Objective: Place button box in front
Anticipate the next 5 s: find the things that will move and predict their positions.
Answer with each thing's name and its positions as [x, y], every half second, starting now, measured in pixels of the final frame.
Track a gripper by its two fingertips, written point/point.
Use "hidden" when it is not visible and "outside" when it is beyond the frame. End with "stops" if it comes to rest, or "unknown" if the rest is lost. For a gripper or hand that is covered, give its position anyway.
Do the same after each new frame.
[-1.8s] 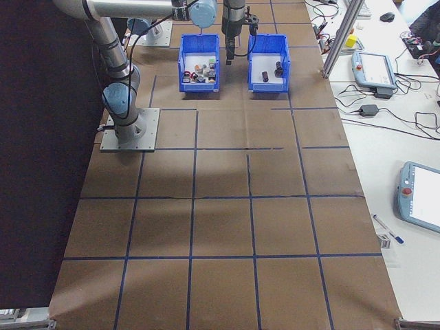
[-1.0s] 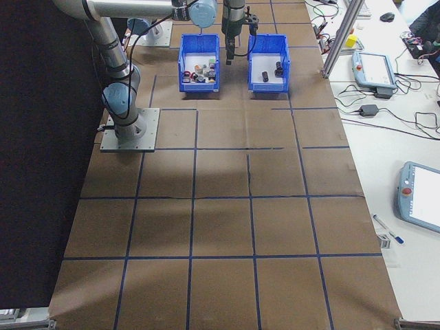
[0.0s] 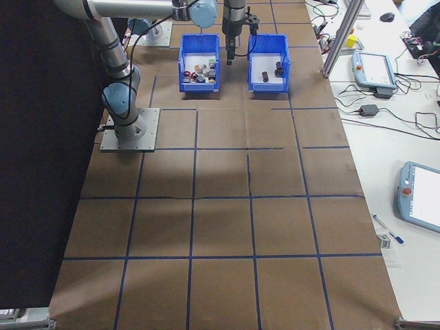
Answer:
blue bin with coloured buttons: [199, 63] [199, 63] [199, 63] [199, 63] [199, 63] [199, 63] [199, 63] [199, 63] [199, 63] [201, 61] [211, 54]
blue bin with black parts: [268, 63] [268, 63] [268, 63] [268, 63] [268, 63] [268, 63] [268, 63] [269, 63] [275, 60] [280, 60] [286, 75]
robot's left gripper: outside outside/[219, 1] [185, 19]/[201, 24] [178, 34]/[193, 37] [173, 41]/[188, 44] [175, 49]/[190, 51] [176, 53]/[188, 54] [178, 55]/[186, 56] [181, 57]/[187, 58] [183, 59]/[183, 59] [184, 54]/[184, 54]
robot's right gripper: [228, 51]/[229, 65] [230, 49]/[234, 63] [242, 45]/[255, 56] [248, 36]/[265, 42] [248, 36]/[265, 38] [242, 43]/[259, 44] [243, 52]/[256, 52] [249, 56]/[253, 56] [254, 56]/[255, 56] [262, 52]/[262, 52] [270, 61]/[271, 61]

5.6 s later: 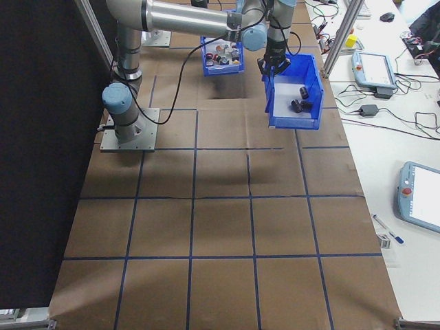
blue bin with coloured buttons: [222, 45] [246, 33] [267, 40] [277, 51] [278, 59] [276, 63] stops
blue bin with black parts: [294, 92] [275, 107] [262, 113] [257, 115] [256, 116] [255, 116] [250, 113] [239, 105] [227, 98] [219, 89] [216, 81]
robot's left gripper: [204, 40]/[204, 40] [224, 29]/[224, 29] [246, 30]/[246, 30] [256, 46]/[256, 46] [258, 56]/[260, 56] [253, 54]/[268, 53] [251, 46]/[268, 44] [235, 15]/[252, 17] outside outside outside
robot's right gripper: [269, 82]/[270, 82] [250, 96]/[251, 96] [237, 101]/[238, 101] [232, 107]/[234, 107] [232, 107]/[233, 107] [232, 107]/[233, 107] [230, 107]/[231, 107] [218, 105]/[219, 105] [204, 97]/[205, 97] [198, 79]/[199, 79] [197, 69]/[198, 69]

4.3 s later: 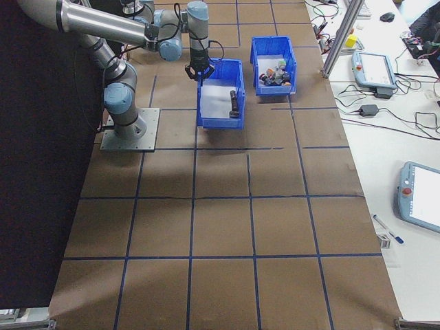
blue bin with black parts: [221, 93] [218, 85] [215, 76] stops
robot's right gripper: [200, 86]/[202, 86] [197, 72]/[199, 72] [196, 68]/[198, 68] [188, 66]/[203, 65] [188, 66]/[205, 64] [189, 60]/[206, 58] [200, 63]/[217, 65] [215, 59]/[226, 67] [225, 52]/[228, 65] [238, 52]/[239, 66] [238, 54]/[239, 68]

